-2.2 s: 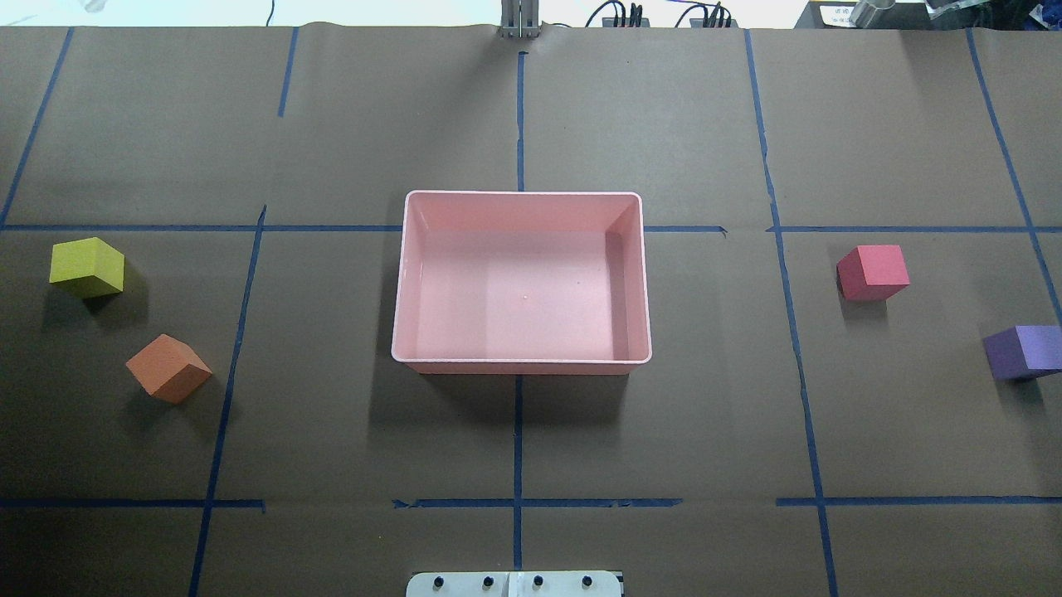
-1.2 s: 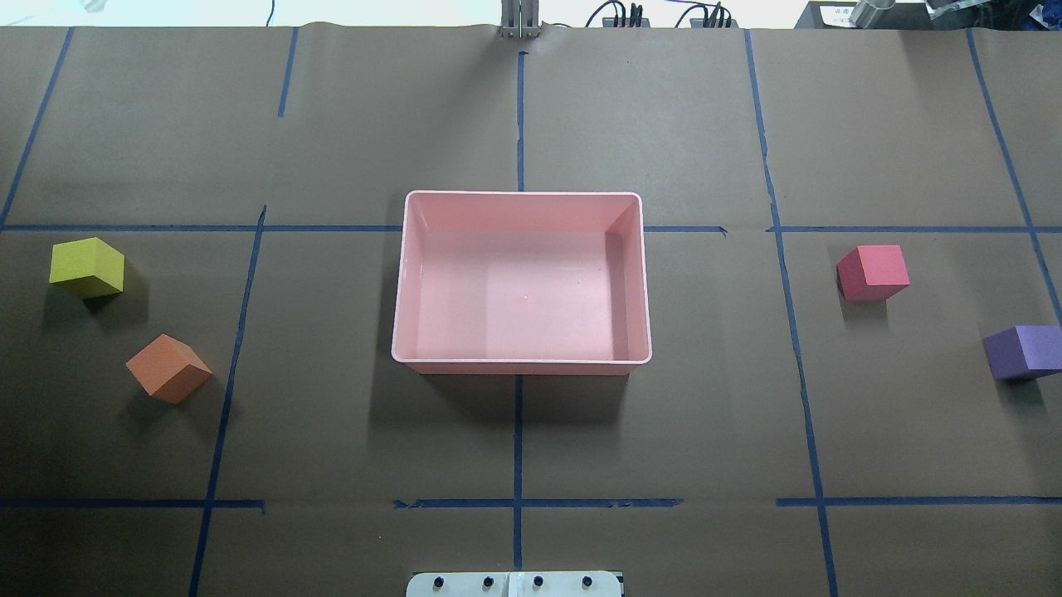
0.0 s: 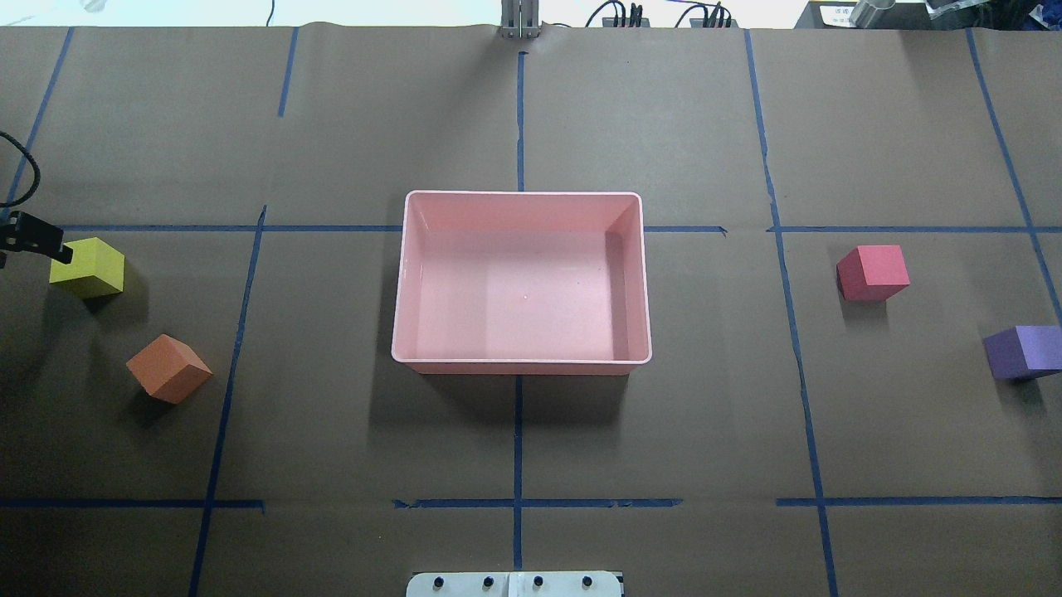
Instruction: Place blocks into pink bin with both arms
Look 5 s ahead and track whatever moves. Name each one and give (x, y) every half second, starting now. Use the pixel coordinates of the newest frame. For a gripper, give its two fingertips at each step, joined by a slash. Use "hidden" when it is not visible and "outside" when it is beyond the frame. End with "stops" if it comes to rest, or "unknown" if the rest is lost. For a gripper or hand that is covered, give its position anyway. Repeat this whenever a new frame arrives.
yellow block: (88, 267) (88, 267) (88, 267) (91, 269) (131, 227) (220, 185) (363, 209) (431, 257) (456, 299) (455, 327) (455, 327)
robot's left gripper: (3, 260)/(65, 256) (39, 262)/(100, 257) (53, 269)/(114, 265) (75, 276)/(116, 274) (117, 234)/(152, 234) (204, 172)/(241, 172) (347, 210)/(386, 210) (421, 250)/(473, 249) (399, 254)/(468, 256) (389, 256)/(457, 260) (388, 256)/(456, 260)
robot's right gripper: outside outside outside outside outside outside outside outside outside (927, 217)/(985, 212) (862, 244)/(920, 238)

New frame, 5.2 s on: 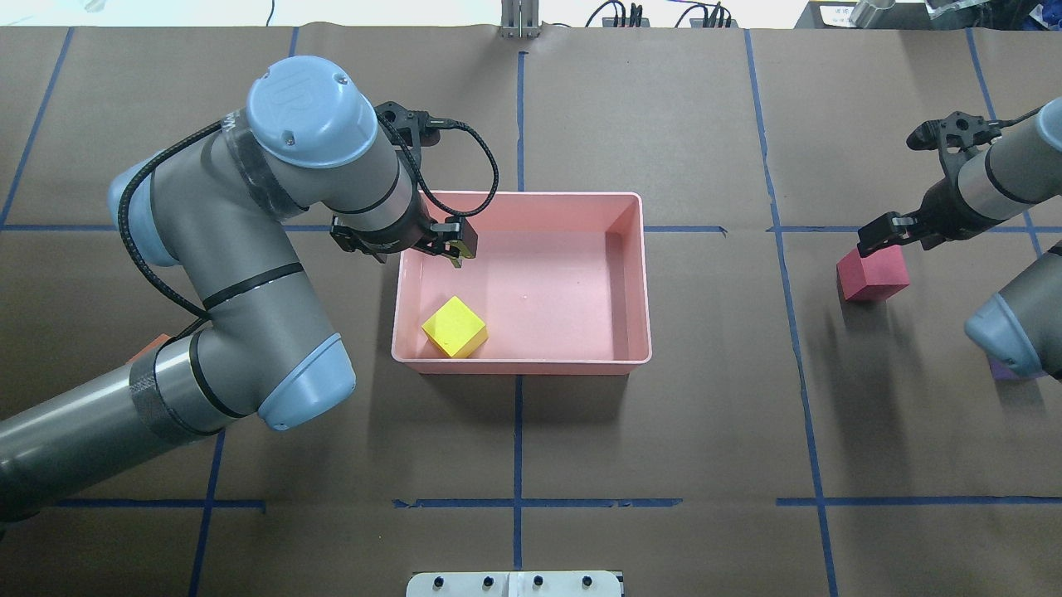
red block: (873, 272) (873, 272) (876, 272) (859, 255) (816, 226) (655, 232) (597, 265) (538, 297) stops
robot's left gripper: (389, 256)/(456, 260) (388, 255)/(456, 260) (388, 256)/(456, 260) (331, 240)/(398, 253) (179, 204)/(238, 232) (107, 228)/(160, 260) (97, 255)/(144, 288) (107, 265)/(151, 302) (130, 304)/(172, 345) (140, 334)/(180, 375) (150, 354)/(186, 393)
robot's right gripper: (860, 251)/(918, 244) (853, 277)/(910, 269) (852, 287)/(893, 281) (826, 265)/(865, 259) (751, 229)/(793, 230) (631, 235)/(678, 241) (554, 246)/(614, 257) (565, 238)/(635, 248) (635, 215)/(705, 219) (651, 215)/(720, 218) (659, 219)/(729, 222)

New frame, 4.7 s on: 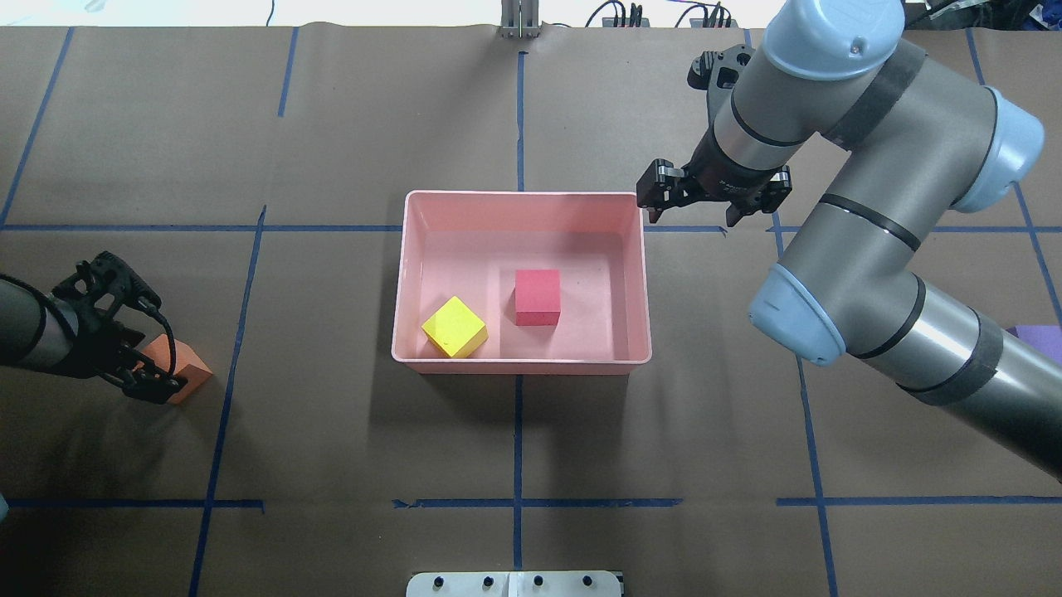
orange block: (169, 368) (171, 368) (188, 362) (278, 279) (372, 221) (435, 242) (438, 279) stops
robot's left gripper: (142, 342)/(182, 383) (154, 358)/(189, 396) (176, 358)/(200, 383) (248, 282)/(278, 302) (356, 228)/(397, 240) (400, 219)/(461, 228) (398, 218)/(469, 229) (399, 219)/(471, 229) (400, 218)/(472, 228) (400, 218)/(472, 228) (387, 221)/(458, 233)
robot's right gripper: (653, 217)/(723, 220) (663, 217)/(733, 220) (724, 194)/(793, 189) (867, 196)/(929, 179) (982, 230)/(1038, 207) (1020, 270)/outside (1040, 299)/outside (1026, 304)/outside (1013, 330)/outside (1006, 348)/outside (998, 350)/(1037, 344)

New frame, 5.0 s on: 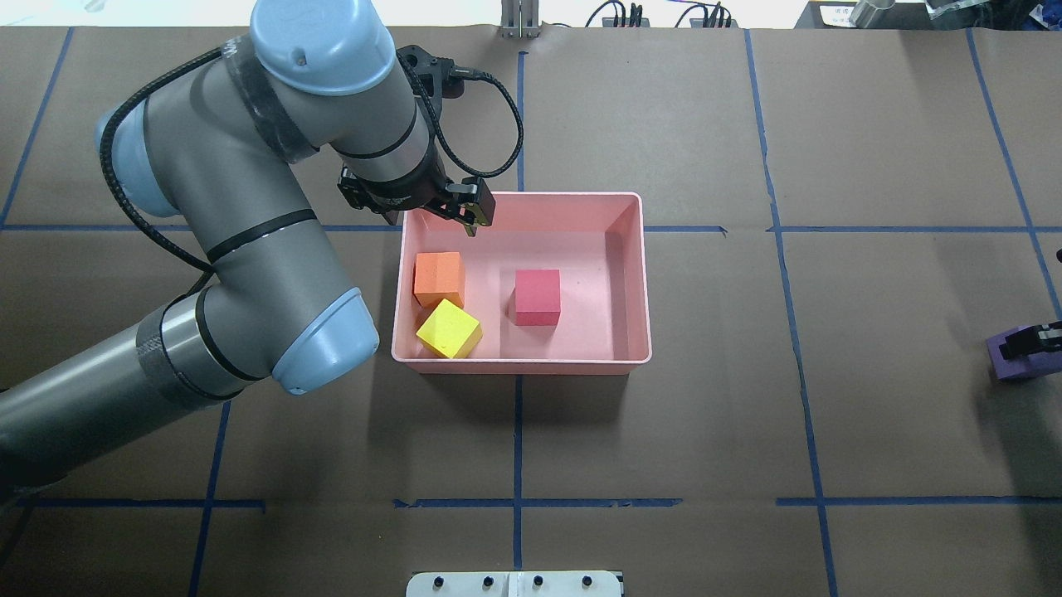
purple block: (1029, 352) (1007, 337) (897, 277) (787, 217) (690, 227) (593, 237) (560, 241) stops
robot's left gripper: (387, 221)/(458, 233) (276, 181)/(339, 209) (46, 141)/(105, 171) outside outside outside outside outside outside stops
robot's right gripper: (998, 350)/(1037, 344) (961, 319)/(1000, 313) (860, 236)/(904, 237) (687, 209)/(735, 217) (570, 202)/(622, 215) (564, 182)/(634, 197) (707, 131)/(777, 134) (934, 125)/(997, 110) outside outside outside

